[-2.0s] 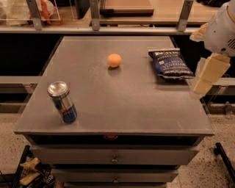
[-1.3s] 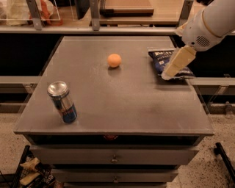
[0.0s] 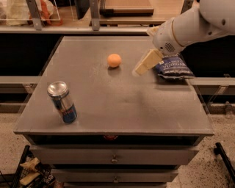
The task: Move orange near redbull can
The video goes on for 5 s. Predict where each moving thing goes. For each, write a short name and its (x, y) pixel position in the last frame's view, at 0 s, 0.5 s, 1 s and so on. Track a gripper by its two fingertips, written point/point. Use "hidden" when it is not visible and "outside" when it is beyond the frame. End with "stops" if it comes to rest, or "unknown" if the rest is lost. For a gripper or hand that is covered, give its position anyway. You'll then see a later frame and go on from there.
orange: (114, 61) (114, 61) (114, 61) (114, 61) (114, 61) (114, 61) (113, 61) (113, 59) (113, 55) (108, 58) (106, 61)
robot gripper: (135, 74)/(148, 32) (121, 74)/(136, 34) (111, 75)/(128, 37) (104, 76)/(124, 40) (102, 77)/(122, 43) (102, 75)/(119, 47) (102, 68)/(112, 53) (104, 64)/(110, 53) (105, 59)/(110, 48) (102, 65)/(104, 51) (100, 68)/(101, 53)

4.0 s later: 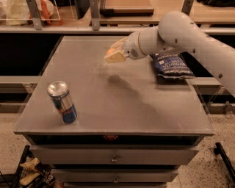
orange: (113, 55) (108, 58) (106, 61) (105, 63) (102, 70) (97, 79) (92, 88) (90, 96) (88, 100) (87, 102) (86, 102)
robot gripper: (105, 59)/(110, 48) (102, 65)/(104, 51) (100, 68)/(101, 53) (100, 71)/(100, 55) (97, 78)/(95, 62) (93, 88)/(90, 72) (88, 97)/(84, 81) (86, 104)/(82, 89) (84, 108)/(80, 93) (83, 111)/(78, 95) (81, 111)/(77, 94)

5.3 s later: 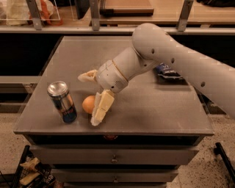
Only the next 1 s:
robot gripper: (94, 123)/(79, 78) (96, 123)/(80, 77) (101, 123)/(86, 76)

